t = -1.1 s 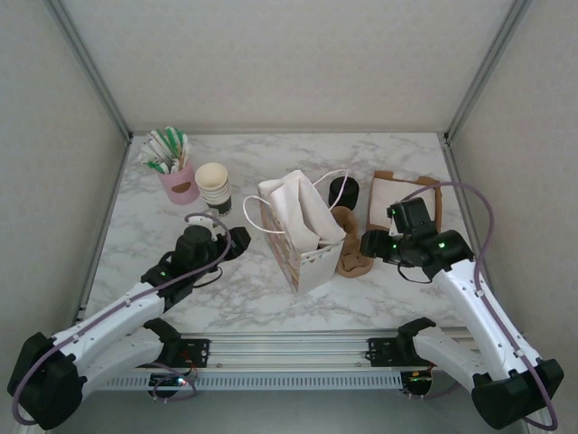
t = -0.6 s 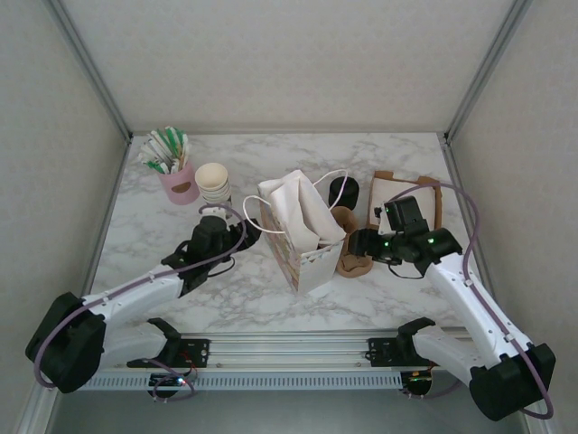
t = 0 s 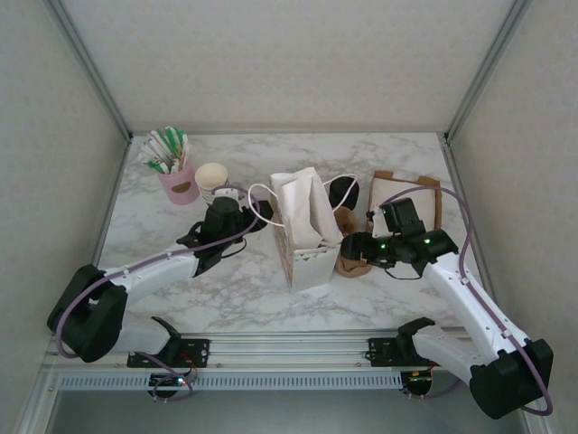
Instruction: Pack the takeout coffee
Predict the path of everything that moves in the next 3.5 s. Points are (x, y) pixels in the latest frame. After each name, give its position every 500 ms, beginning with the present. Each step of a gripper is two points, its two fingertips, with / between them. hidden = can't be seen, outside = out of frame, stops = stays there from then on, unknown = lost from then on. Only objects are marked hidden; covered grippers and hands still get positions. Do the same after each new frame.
robot's left gripper: (254, 210)/(268, 205) (251, 200)/(267, 195) (207, 200)/(235, 190) (144, 203)/(175, 185) (130, 222)/(161, 207) (139, 219)/(169, 208) (149, 212)/(179, 202) (151, 210)/(182, 201)
robot's right gripper: (342, 251)/(360, 256) (345, 249)/(367, 253) (378, 226)/(413, 231) (397, 206)/(431, 216) (400, 215)/(431, 226) (383, 211)/(414, 215) (381, 207)/(411, 211) (380, 209)/(410, 212)

